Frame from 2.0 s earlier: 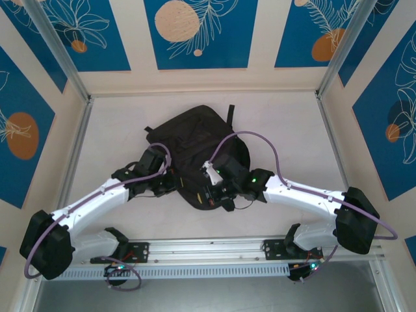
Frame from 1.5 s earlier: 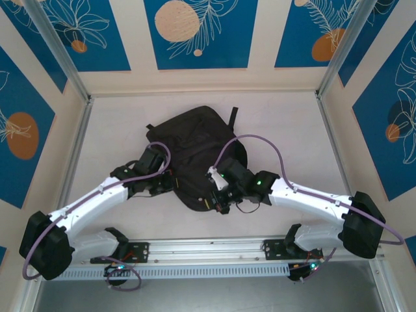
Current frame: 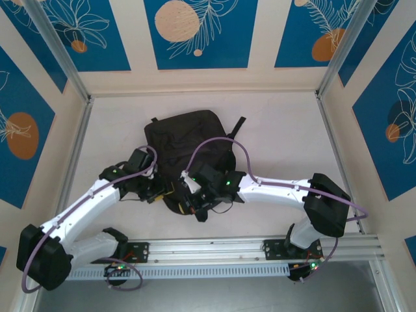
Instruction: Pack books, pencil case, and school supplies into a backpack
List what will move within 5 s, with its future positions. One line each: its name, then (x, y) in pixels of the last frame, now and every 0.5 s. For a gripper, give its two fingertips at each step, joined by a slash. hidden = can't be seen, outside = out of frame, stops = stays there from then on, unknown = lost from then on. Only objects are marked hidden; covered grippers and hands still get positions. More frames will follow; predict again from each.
black backpack: (189, 160) (189, 159) (185, 158) (184, 157) (184, 157) (183, 157) (183, 157) (183, 157) (179, 155) stops
robot's left gripper: (151, 190)/(160, 185) (148, 186)/(148, 186) (136, 178)/(136, 178) (123, 183)/(135, 174) (135, 189)/(139, 185) (136, 187)/(136, 187) (136, 187)/(136, 187) (133, 186)/(133, 186) (125, 178)/(125, 178) (112, 175)/(123, 165) (124, 196)/(135, 185)
robot's right gripper: (183, 202)/(183, 202) (194, 196)/(194, 196) (182, 195)/(182, 195) (171, 188)/(171, 188) (170, 187)/(170, 187) (178, 192)/(178, 192) (177, 197)/(178, 196) (183, 194)/(184, 194) (188, 188)/(188, 188) (173, 185)/(174, 185) (173, 185)/(173, 185)

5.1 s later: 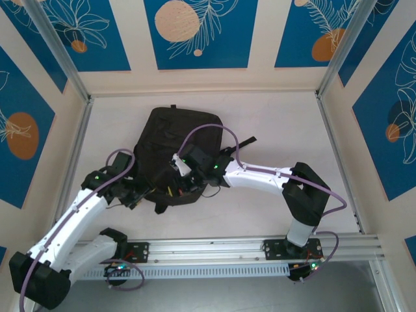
robot's left gripper: (127, 195)/(138, 185) (134, 187)/(134, 187) (126, 184)/(126, 184) (123, 183)/(123, 183) (113, 176)/(113, 176) (113, 186)/(123, 176) (131, 187)/(134, 185) (132, 185)/(132, 185) (132, 185)/(132, 185) (133, 185)/(133, 185) (156, 183)/(156, 183)
robot's right gripper: (172, 186)/(173, 186) (177, 188)/(177, 188) (184, 186)/(184, 186) (194, 178)/(194, 178) (175, 182)/(176, 182) (166, 182)/(166, 182) (168, 182)/(168, 182) (183, 179)/(183, 179) (192, 173)/(193, 173) (207, 165)/(208, 165) (221, 156)/(222, 156)

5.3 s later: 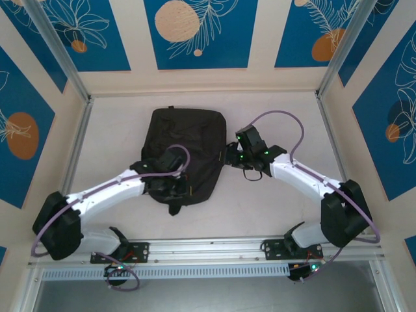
black backpack: (184, 155) (194, 160) (196, 163) stops
robot's left gripper: (179, 185)/(179, 185) (204, 189)/(204, 189) (197, 192)/(216, 193) (161, 147)/(188, 152) (105, 154)/(131, 150) (112, 153)/(135, 151) stops
robot's right gripper: (229, 152)/(240, 155) (253, 148)/(270, 155) (249, 149)/(271, 156) (244, 150)/(267, 151) (234, 146)/(258, 137) (267, 140)/(291, 140) (270, 145)/(291, 147) (267, 141)/(288, 142) stops

